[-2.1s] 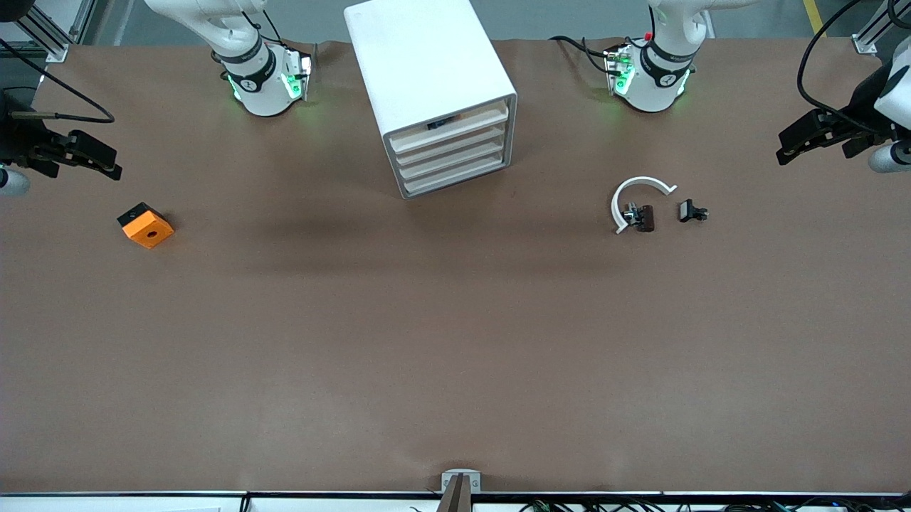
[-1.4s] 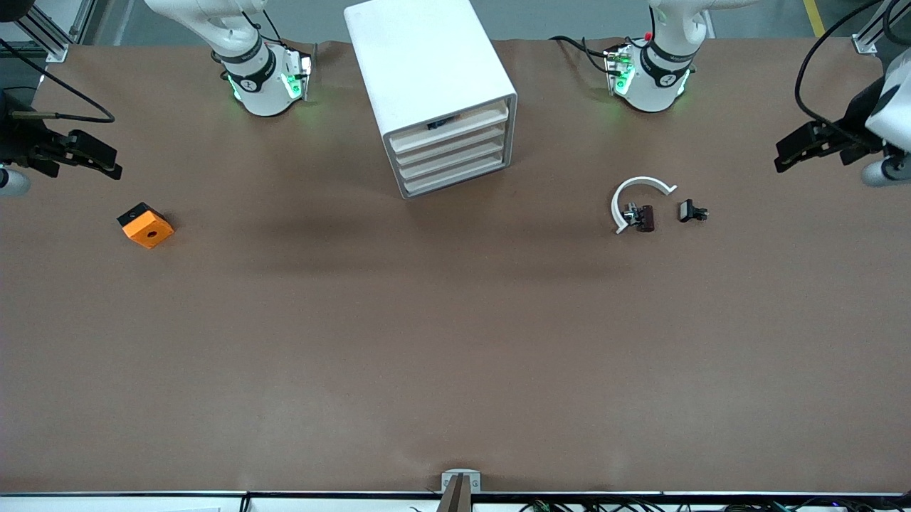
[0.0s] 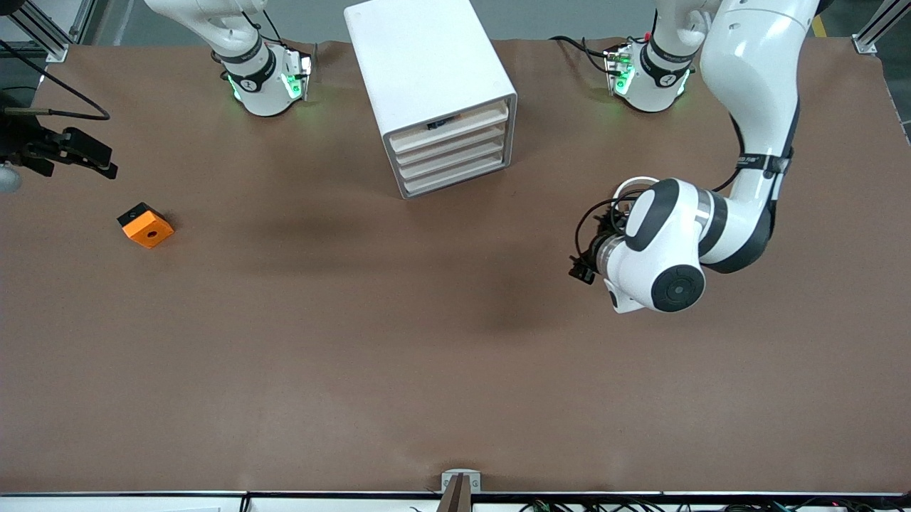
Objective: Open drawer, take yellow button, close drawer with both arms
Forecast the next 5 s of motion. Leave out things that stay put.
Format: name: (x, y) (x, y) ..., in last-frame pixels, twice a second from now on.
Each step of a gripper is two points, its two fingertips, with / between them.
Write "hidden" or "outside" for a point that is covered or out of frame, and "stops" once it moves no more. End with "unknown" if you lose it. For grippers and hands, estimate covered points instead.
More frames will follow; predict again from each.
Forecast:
white top drawer: (434, 88) (434, 88) (434, 88) (434, 88) (434, 88) (434, 88) (434, 88) (436, 92) (445, 116) (460, 150) (463, 156)
yellow-capped push button: (443, 121) (443, 121) (443, 121) (443, 121) (443, 121) (443, 121) (443, 121) (444, 122) (454, 136) (470, 173) (470, 179)
robot's left gripper: (575, 255)/(598, 219) (533, 238)/(538, 198) (488, 207)/(489, 170) (490, 180)/(491, 147) (494, 161)/(496, 130) (481, 153)/(483, 128) (469, 144)/(469, 123) (465, 130)/(466, 120) (479, 150)/(480, 146) (494, 189)/(494, 185) (505, 218)/(505, 198)
robot's right gripper: (54, 171)/(113, 173) (55, 171)/(113, 173) (55, 171)/(113, 172) (56, 171)/(114, 172) (61, 172)/(120, 172) (65, 172)/(124, 171) (73, 172)/(133, 170) (101, 168)/(160, 167) (175, 145)/(230, 151) (319, 116)/(362, 139) (425, 131)/(458, 161)

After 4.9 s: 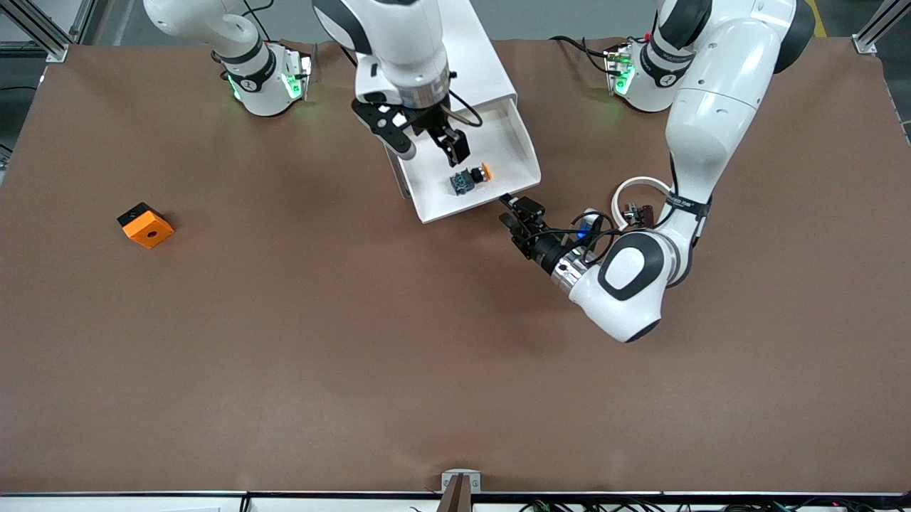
white top drawer: (463, 156) (463, 156) (463, 156) (463, 156) (463, 156) (462, 156) (461, 154) (460, 151) (451, 129) (439, 98) (434, 88)
yellow-capped push button: (470, 179) (470, 179) (470, 179) (470, 179) (471, 179) (434, 185) (324, 201) (214, 218) (171, 242) (151, 269) (169, 288)
robot's left gripper: (502, 214)/(502, 197) (548, 263)/(550, 230) (601, 288)/(607, 243) (636, 286)/(658, 244) (627, 274)/(666, 245) (596, 267)/(638, 250) (525, 255)/(566, 244) (478, 222)/(517, 209) (462, 171)/(501, 161) (446, 154)/(483, 143) (438, 145)/(475, 133)
robot's right gripper: (423, 129)/(456, 157) (432, 148)/(460, 181) (441, 168)/(467, 201) (448, 167)/(473, 199) (454, 173)/(472, 194) (461, 178)/(473, 192) (380, 179)/(398, 191) (208, 223)/(231, 225) (150, 262)/(171, 262) (145, 284)/(164, 283) (161, 302)/(178, 301)

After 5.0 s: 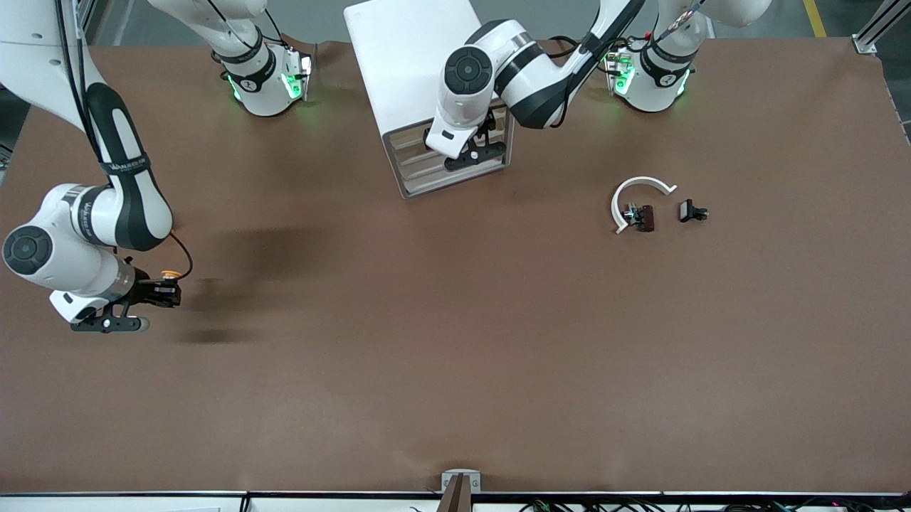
robot's left gripper: (438, 145)/(474, 133) (441, 164)/(478, 150) (503, 244)/(537, 221) (560, 282)/(597, 260) (646, 286)/(687, 264) (714, 254)/(765, 240) (769, 214)/(827, 205) (769, 193)/(829, 185) (766, 165)/(827, 159) (766, 166)/(827, 160) (767, 172)/(828, 167)
robot's right gripper: (161, 302)/(178, 302) (172, 309)/(189, 309) (177, 310)/(193, 310) (158, 312)/(192, 312) (126, 293)/(171, 291) (114, 246)/(161, 242) (117, 225)/(167, 225) (102, 204)/(155, 203) (75, 201)/(130, 202) (58, 200)/(114, 202) (55, 201)/(111, 203)

